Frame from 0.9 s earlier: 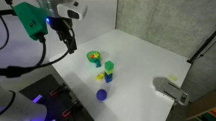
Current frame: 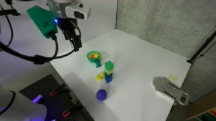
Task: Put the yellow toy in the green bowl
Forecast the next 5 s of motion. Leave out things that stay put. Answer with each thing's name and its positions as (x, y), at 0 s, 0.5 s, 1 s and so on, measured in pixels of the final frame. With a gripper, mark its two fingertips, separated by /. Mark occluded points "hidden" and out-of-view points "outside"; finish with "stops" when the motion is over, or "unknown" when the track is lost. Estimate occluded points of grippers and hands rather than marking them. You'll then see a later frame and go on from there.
yellow toy: (100, 77) (100, 77) (100, 77) (100, 77) (100, 77) (100, 77) (100, 77) (100, 77) (100, 76) (100, 76) (100, 72)
gripper: (76, 51)/(68, 41) (87, 57)/(79, 48) (93, 65)/(86, 58) (97, 74)/(90, 67) (98, 77)/(92, 70) (99, 78)/(93, 72) (101, 79)/(95, 74) (102, 79)/(96, 73) (102, 78)/(99, 75) (102, 77)/(100, 75) (101, 73)/(99, 72)

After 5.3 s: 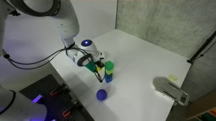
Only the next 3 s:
yellow toy: (99, 68) (96, 58) (94, 55) stops
gripper: (101, 68)/(99, 67) (98, 57)/(96, 56) (94, 52)/(92, 51) (94, 55)/(88, 51) (96, 57)/(90, 52) (98, 56)/(91, 49) (96, 54)/(88, 48)

